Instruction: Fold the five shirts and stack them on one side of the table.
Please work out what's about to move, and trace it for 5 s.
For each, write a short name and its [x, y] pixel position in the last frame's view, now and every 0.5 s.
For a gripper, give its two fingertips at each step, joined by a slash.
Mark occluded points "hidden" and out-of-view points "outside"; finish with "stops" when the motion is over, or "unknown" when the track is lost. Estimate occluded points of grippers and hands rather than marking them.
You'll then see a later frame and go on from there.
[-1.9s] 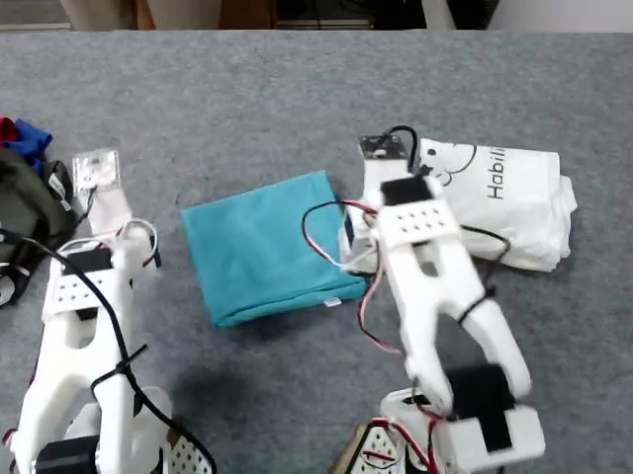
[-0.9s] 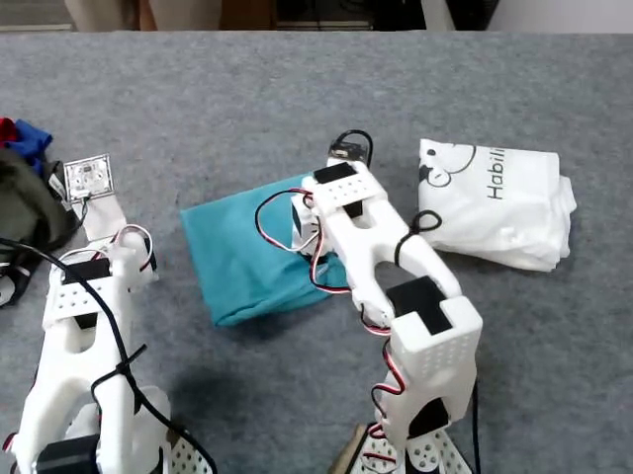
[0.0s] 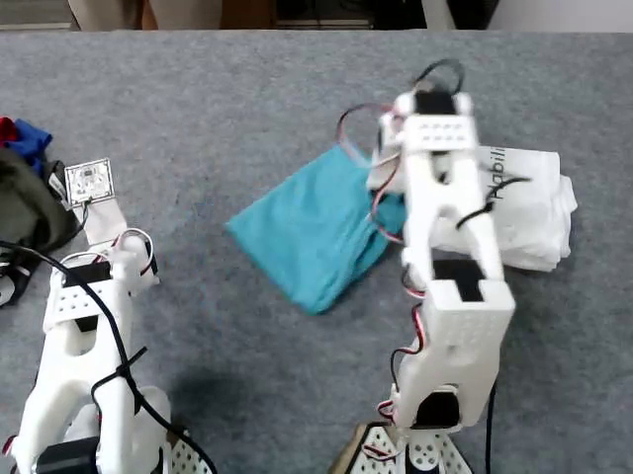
teal folded shirt: [318, 224] [420, 183] [469, 189] [489, 196] stops
left gripper: [135, 283]/[144, 281] [136, 290]/[146, 288] [138, 297]/[148, 295] [140, 307]/[150, 305] [142, 314]/[152, 312] [143, 316]/[153, 314] stops
right gripper: [389, 198]/[398, 198] [481, 163]/[490, 166] [540, 178]/[548, 183] [559, 195]/[578, 206] [558, 203]/[583, 217] [563, 204]/[588, 217] [575, 197]/[599, 211] [571, 180]/[595, 195] stops

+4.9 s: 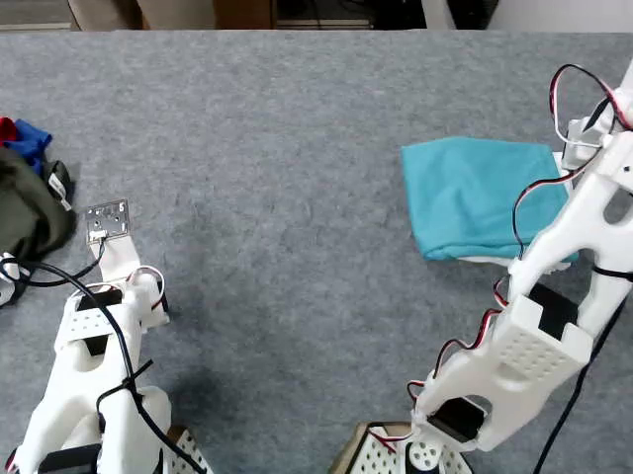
right gripper: [571, 176]/[595, 191] [571, 176]/[595, 191] [571, 176]/[595, 191] [571, 176]/[595, 191] [571, 176]/[595, 191] [561, 169]/[588, 181] [558, 167]/[585, 178] [558, 167]/[585, 178] [558, 167]/[585, 178] [559, 167]/[586, 179] [563, 170]/[590, 182]

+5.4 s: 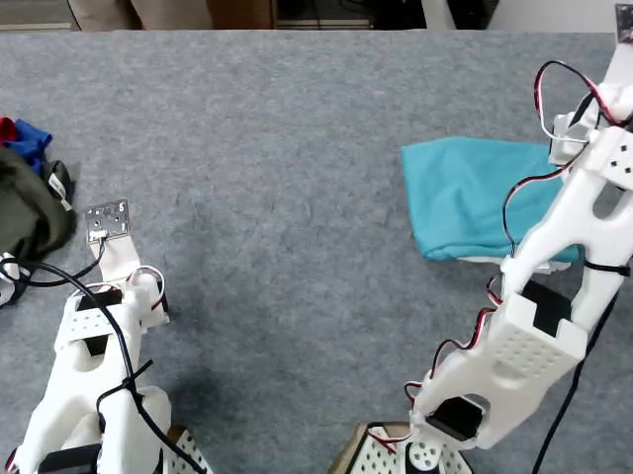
olive green printed shirt: [18, 222] [18, 222] [18, 222] [18, 222] [18, 222] [26, 222] [66, 222] [107, 222] [156, 256] [183, 276] [180, 276]
royal blue shirt: [16, 163] [16, 163] [16, 163] [16, 163] [16, 163] [17, 167] [22, 184] [28, 202] [36, 203] [42, 203] [42, 203]
red shirt: [5, 131] [5, 131] [5, 131] [5, 131] [5, 131] [5, 132] [6, 135] [7, 137] [8, 145] stops
left gripper: [143, 320]/[153, 318] [143, 320]/[153, 318] [143, 320]/[153, 318] [98, 290]/[109, 287] outside outside outside [161, 223]/[171, 220] [153, 247]/[190, 218] [115, 267]/[160, 224] [54, 270]/[87, 231]
right gripper: [563, 170]/[590, 182] [557, 167]/[584, 178] [383, 189]/[412, 179] [309, 206]/[334, 191] [278, 212]/[302, 195] [283, 210]/[307, 193] [309, 198]/[334, 183] [334, 186]/[361, 173] [337, 185]/[365, 172] [300, 202]/[329, 185] [238, 233]/[265, 214]

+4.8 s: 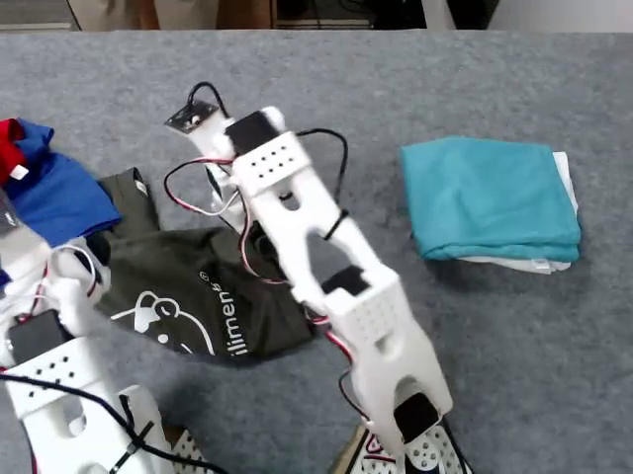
olive green printed shirt: [180, 276] [180, 276] [186, 276] [191, 271] [196, 267] [199, 268] [202, 269] stops
royal blue shirt: [42, 203] [42, 203] [42, 203] [27, 206] [12, 209] [14, 213] [17, 216] stops
left gripper: [64, 275]/[99, 235] [38, 263]/[69, 225] [12, 225]/[38, 185] [13, 222]/[28, 197] [14, 218]/[18, 208] outside outside outside [117, 240]/[154, 227] [220, 294]/[256, 292] [280, 347]/[316, 358]
right gripper: [240, 227]/[271, 205] [234, 243]/[257, 227] [265, 227]/[273, 222] [287, 222]/[295, 217] [309, 216]/[316, 212] [298, 250]/[308, 232] [288, 284]/[300, 251] [278, 318]/[292, 271] [313, 235]/[341, 199] [459, 200]/[496, 178] [519, 194]/[559, 178]

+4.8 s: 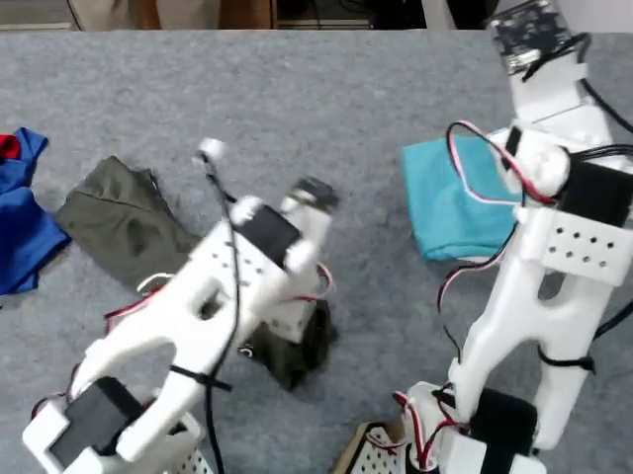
olive green printed shirt: [205, 271] [205, 271] [205, 271] [205, 271] [205, 271] [205, 271] [205, 271] [194, 261] [167, 253] [150, 255] [153, 259]
left gripper: [275, 339]/[312, 348] [287, 360]/[323, 374] [280, 358]/[315, 370] [278, 360]/[311, 372] [276, 362]/[306, 374] [276, 368]/[294, 376] [281, 367]/[290, 372] [207, 263]/[215, 263] [72, 245]/[78, 239] [38, 266]/[43, 258] [45, 275]/[51, 267]
right gripper: [513, 194]/[553, 177] [528, 195]/[568, 180] [531, 194]/[571, 180] [531, 194]/[571, 180] [531, 194]/[571, 180] [531, 194]/[571, 180] [536, 194]/[575, 181] [501, 182]/[540, 166] [351, 204]/[385, 182] [260, 234]/[288, 214] [265, 241]/[284, 227]

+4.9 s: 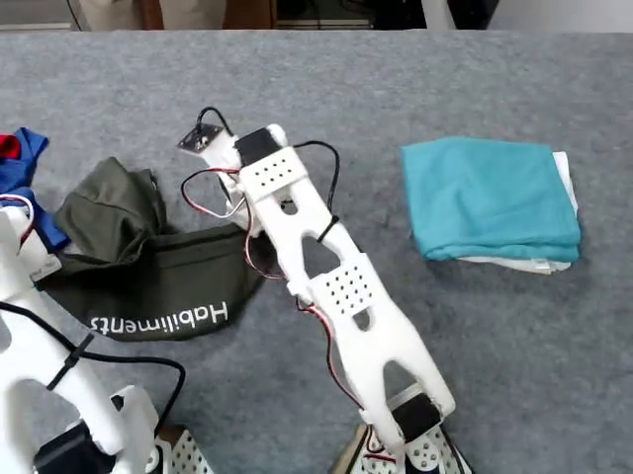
olive green printed shirt: [150, 259] [162, 262] [170, 272] [160, 273] [138, 265] [137, 279] [145, 293] [145, 294] [145, 294] [152, 290] [181, 260]
left gripper: [46, 277]/[51, 270] [43, 265]/[48, 258] [34, 252]/[39, 244] outside outside outside outside outside [1, 278]/[6, 270] stops
right gripper: [257, 235]/[278, 220] [298, 263]/[309, 254] [338, 322]/[342, 314] [333, 326]/[346, 286] [300, 280]/[329, 188] [318, 270]/[376, 168] [304, 265]/[359, 160] [235, 244]/[270, 172] [192, 252]/[218, 220] [204, 243]/[215, 232] [263, 200]/[271, 194]

